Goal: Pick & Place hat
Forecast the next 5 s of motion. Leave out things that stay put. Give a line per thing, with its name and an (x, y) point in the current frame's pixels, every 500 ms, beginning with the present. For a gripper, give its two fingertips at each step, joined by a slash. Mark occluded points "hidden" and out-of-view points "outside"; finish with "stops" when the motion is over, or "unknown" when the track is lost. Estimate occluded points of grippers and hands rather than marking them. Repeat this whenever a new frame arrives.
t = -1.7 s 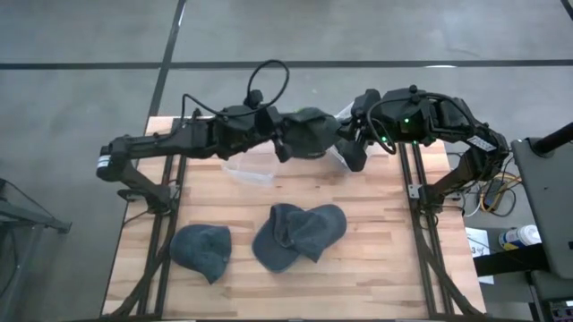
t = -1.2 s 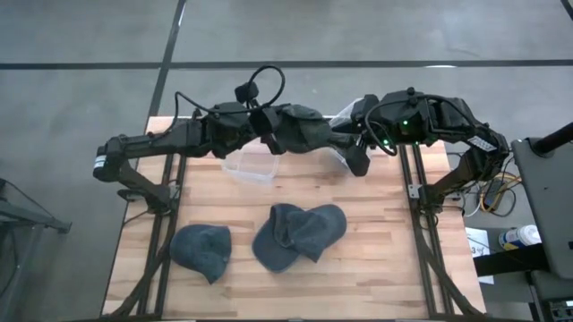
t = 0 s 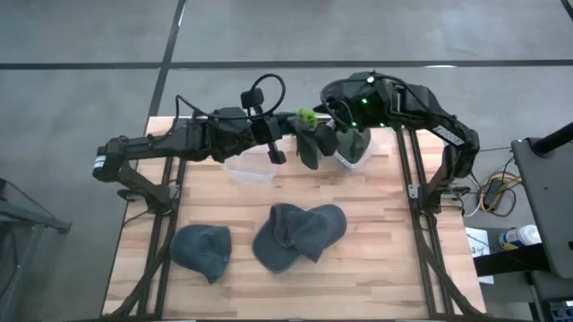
dark green cap: (305, 140) (307, 140) (307, 131) (320, 111) (347, 92) (358, 93) (362, 102) (366, 112) (367, 120) (364, 125) (359, 132)
robot's left gripper: (294, 114)/(294, 114) (295, 119)/(295, 119) (296, 120)/(296, 120) (286, 106)/(291, 117) (270, 95)/(278, 107) (267, 98)/(275, 109) (265, 98)/(273, 109) (265, 100)/(273, 112) stops
robot's right gripper: (302, 132)/(313, 113) (297, 138)/(308, 120) (304, 126)/(304, 125) (323, 116)/(323, 116) (367, 84)/(367, 84) (367, 96)/(367, 96) (368, 106)/(368, 106) (375, 116)/(375, 116) (371, 127)/(371, 127) (368, 135)/(368, 135) (358, 141)/(360, 141)

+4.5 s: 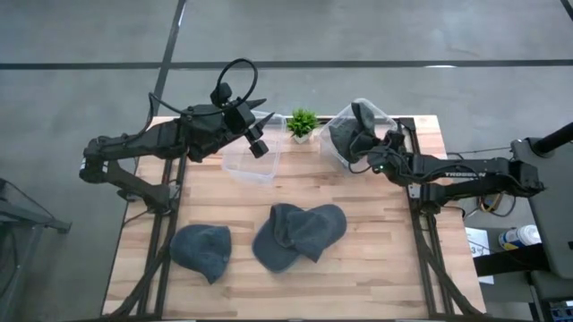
robot's left gripper: (265, 101)/(273, 112) (267, 104)/(274, 115) (267, 105)/(275, 117) (267, 105)/(274, 117) (270, 109)/(276, 120) (262, 115)/(268, 126) (255, 138)/(259, 149) (260, 145)/(263, 156) (261, 147)/(263, 157) (262, 145)/(265, 156) (267, 138)/(270, 148)
robot's right gripper: (368, 135)/(368, 135) (358, 141)/(360, 141) (351, 141)/(361, 143) (350, 132)/(363, 131) (353, 129)/(361, 126) (348, 139)/(348, 139) (340, 189)/(340, 189) (354, 211)/(358, 208) (342, 222)/(351, 219) (339, 224)/(350, 219) (339, 220)/(346, 217)

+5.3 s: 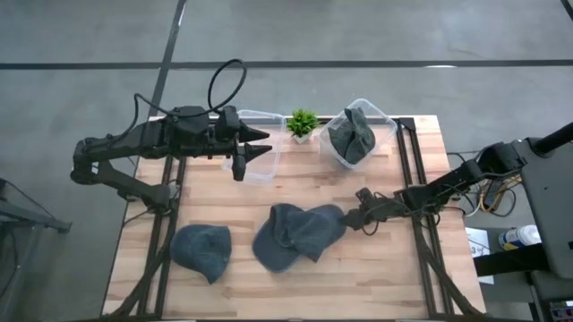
blue baseball cap: (316, 230) (313, 230) (310, 231) (312, 223) (315, 197) (321, 181) (326, 166) (326, 161) (322, 162) (320, 158) (318, 155)
blue baseball cap: (282, 238) (280, 233) (278, 229) (283, 218) stops
robot's left gripper: (269, 136)/(272, 146) (269, 136)/(271, 146) (268, 136)/(271, 147) (268, 136)/(271, 147) (268, 138)/(271, 147) (269, 145)/(272, 146) (272, 150)/(276, 149) (287, 154)/(289, 151) (291, 156)/(291, 153) stops
robot's right gripper: (336, 221)/(344, 218) (331, 225)/(338, 220) (331, 225)/(332, 225) (333, 221)/(333, 221) (346, 201)/(346, 201) (355, 184)/(355, 184) (360, 178)/(360, 177) (356, 177)/(356, 177) (354, 178)/(354, 178) (352, 173)/(352, 172) (346, 173)/(346, 173)

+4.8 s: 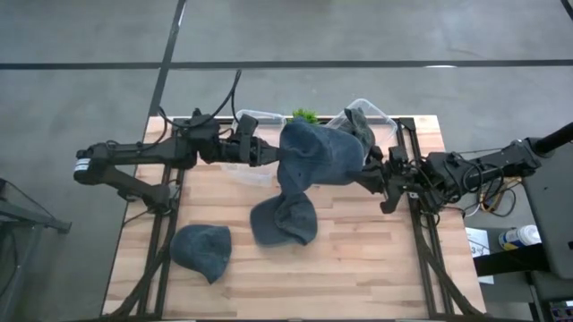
blue baseball cap: (319, 156) (317, 154) (316, 154) (278, 143) (241, 120) (246, 123) (254, 138) (255, 142) (260, 148) stops
robot's left gripper: (291, 153)/(290, 152) (291, 151)/(291, 151) (285, 142)/(285, 142) (269, 126)/(269, 126) (242, 93)/(244, 94) (251, 106)/(253, 106) (250, 118)/(252, 118) (251, 121)/(253, 121) (262, 133)/(264, 133) (258, 142)/(261, 142) (260, 143)/(263, 144)
robot's right gripper: (346, 172)/(346, 172) (346, 173)/(346, 173) (347, 172)/(346, 171) (349, 172)/(346, 164) (349, 167)/(346, 158) (349, 167)/(346, 158) (349, 166)/(346, 158) (344, 169)/(342, 160) (340, 172)/(338, 163) stops

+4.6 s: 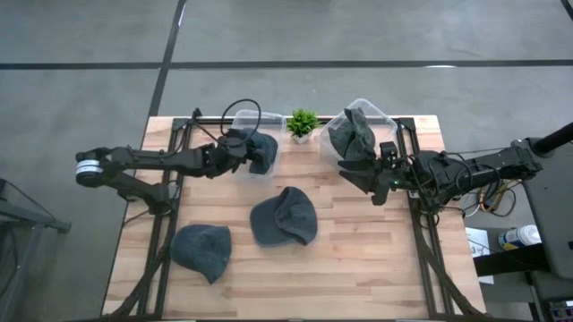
blue baseball cap: (285, 218) (285, 218) (285, 218) (285, 218) (285, 218) (285, 218) (285, 218) (286, 219) (300, 216) (327, 194) (321, 159)
robot's left gripper: (258, 141)/(261, 142) (258, 143)/(262, 144) (251, 137)/(259, 141) (249, 131)/(255, 136) (249, 138)/(255, 142) (251, 143)/(256, 148) (251, 143)/(257, 149) (252, 142)/(257, 147) (253, 139)/(258, 144) (257, 129)/(260, 135) (261, 123)/(262, 136)
robot's right gripper: (340, 172)/(338, 163) (340, 172)/(338, 163) (339, 178)/(336, 170) (328, 221)/(329, 215) (312, 232)/(321, 230) (304, 231)/(317, 230) (306, 227)/(316, 226) (312, 229)/(312, 229) (315, 228)/(315, 228) (326, 199)/(326, 199) (321, 154)/(321, 154)

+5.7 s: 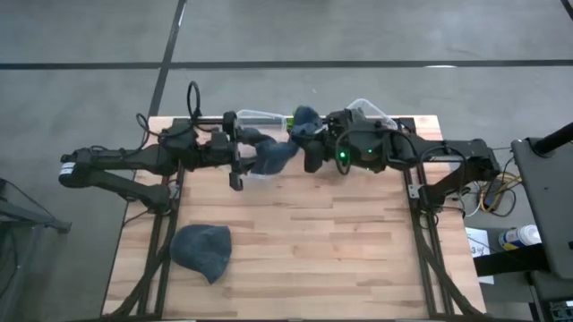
blue baseball cap: (291, 141) (299, 135) (283, 143) (283, 137) (273, 123) (255, 120) (238, 128) (237, 118) (253, 112) (254, 121) (255, 128)
robot's left gripper: (269, 137)/(270, 153) (272, 142)/(274, 158) (282, 143)/(284, 157) (275, 138)/(279, 147) (272, 126)/(272, 126) (237, 100)/(237, 100) (232, 119)/(232, 119) (235, 114)/(235, 115) (255, 102)/(255, 102) (255, 114)/(255, 115) (255, 129)/(255, 129)
robot's right gripper: (293, 137)/(293, 137) (295, 129)/(295, 129) (279, 139)/(279, 139) (279, 141)/(279, 141) (278, 140)/(279, 140) (301, 130)/(302, 126) (322, 126)/(322, 120) (310, 132)/(312, 126) stops

